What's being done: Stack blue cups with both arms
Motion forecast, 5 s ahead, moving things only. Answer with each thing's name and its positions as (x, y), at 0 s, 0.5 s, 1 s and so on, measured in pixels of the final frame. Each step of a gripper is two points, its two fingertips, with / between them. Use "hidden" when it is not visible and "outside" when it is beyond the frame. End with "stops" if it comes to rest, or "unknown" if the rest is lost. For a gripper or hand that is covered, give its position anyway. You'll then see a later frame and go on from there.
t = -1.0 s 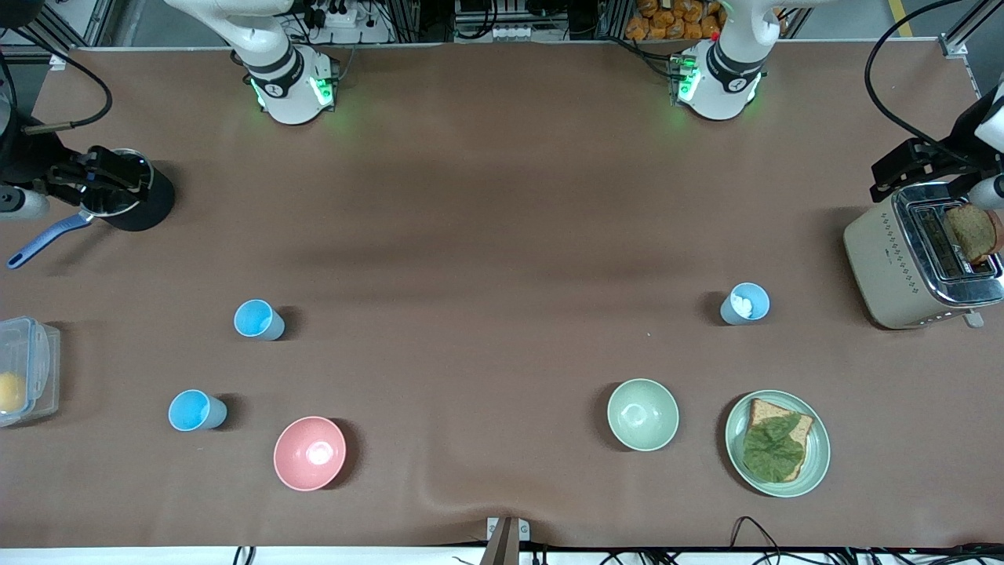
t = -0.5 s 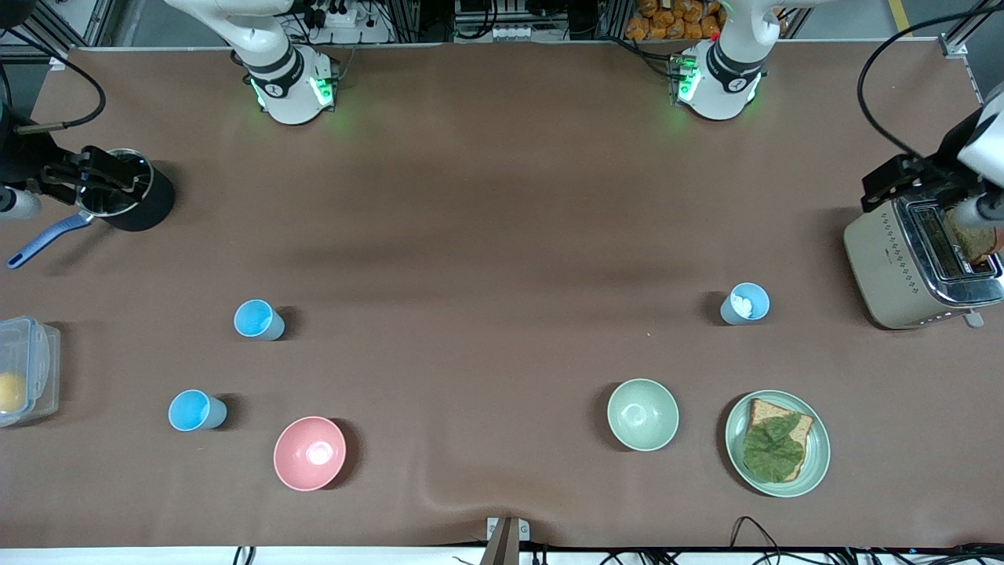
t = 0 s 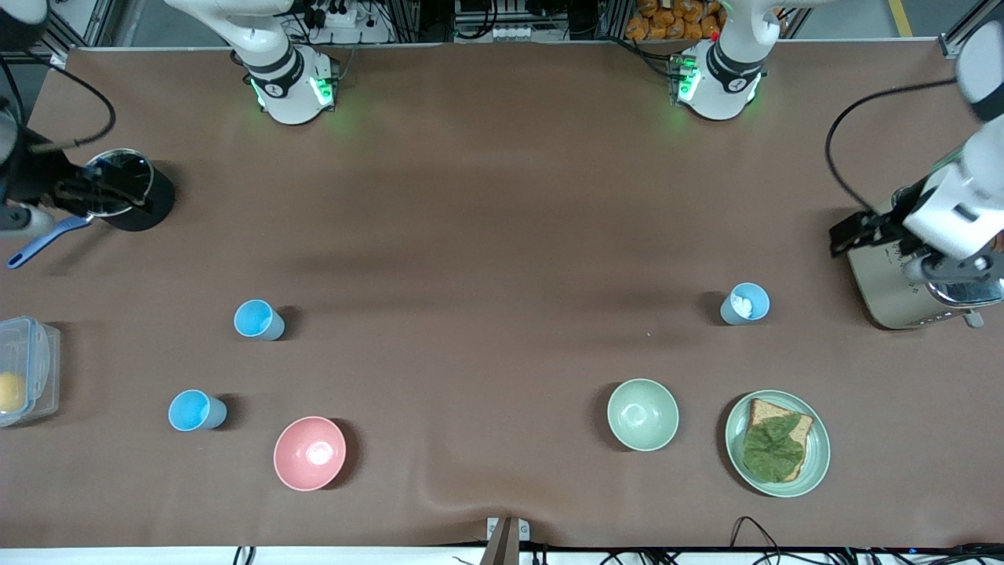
empty blue cup: (259, 320) (259, 320) (259, 320) (259, 320) (263, 320) (265, 320) (267, 319) (258, 306) (285, 270) hidden (499, 246)
blue cup with white contents: (745, 304) (745, 304) (745, 304) (745, 304) (741, 308) (692, 306) (568, 279) (505, 262) stops
robot's left gripper: (836, 252)/(899, 249) (786, 287)/(836, 285) (761, 291)/(806, 288) (755, 300)/(791, 298) (763, 306)/(767, 305) (711, 309)/(712, 309) (583, 277)/(584, 277) (520, 258)/(521, 258) (503, 263)/(524, 261) (560, 286)/(610, 277) (720, 282)/(776, 272)
robot's right gripper: (91, 212)/(150, 208) (114, 250)/(169, 247) (147, 304)/(197, 301) (230, 336)/(275, 328) (256, 319)/(298, 315) (270, 318)/(294, 316) (279, 319)/(281, 319) (268, 302)/(270, 302) (304, 261)/(307, 261) (401, 247)/(404, 248) (492, 233)/(494, 233)

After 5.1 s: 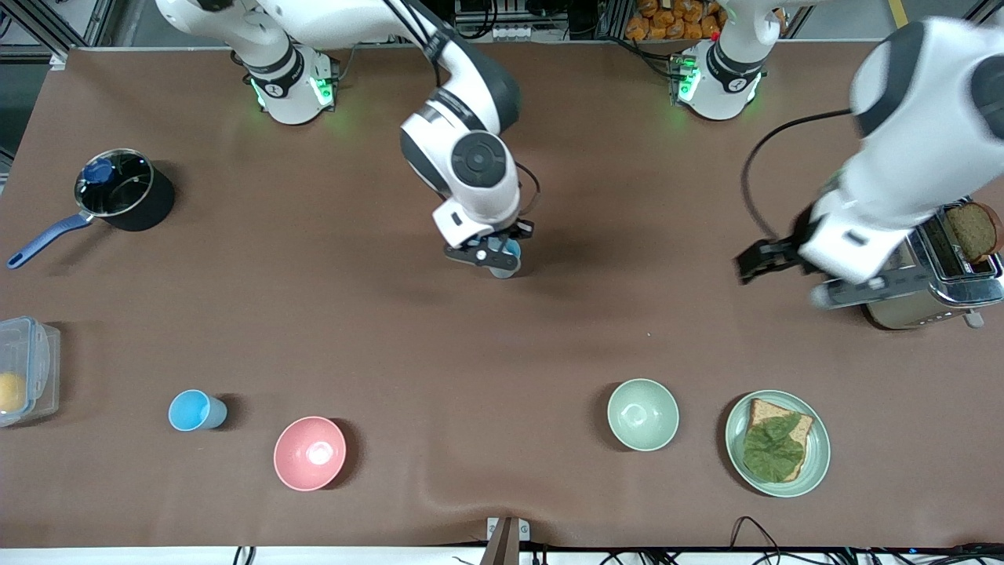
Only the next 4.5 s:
robot's left gripper: (743, 279)/(799, 269) (825, 247)/(886, 237) (875, 220)/(942, 210) (886, 214)/(957, 210) (871, 209)/(941, 206) (896, 190)/(966, 184) (867, 193)/(935, 188) (846, 191)/(915, 189) (854, 189)/(923, 186) (856, 189)/(925, 186)
robot's right gripper: (499, 235)/(501, 235) (510, 250)/(512, 251) (516, 243)/(520, 244) (478, 257)/(513, 267) (334, 276)/(384, 278) (193, 272)/(245, 270) (80, 223)/(142, 216) (57, 209)/(123, 200) stops

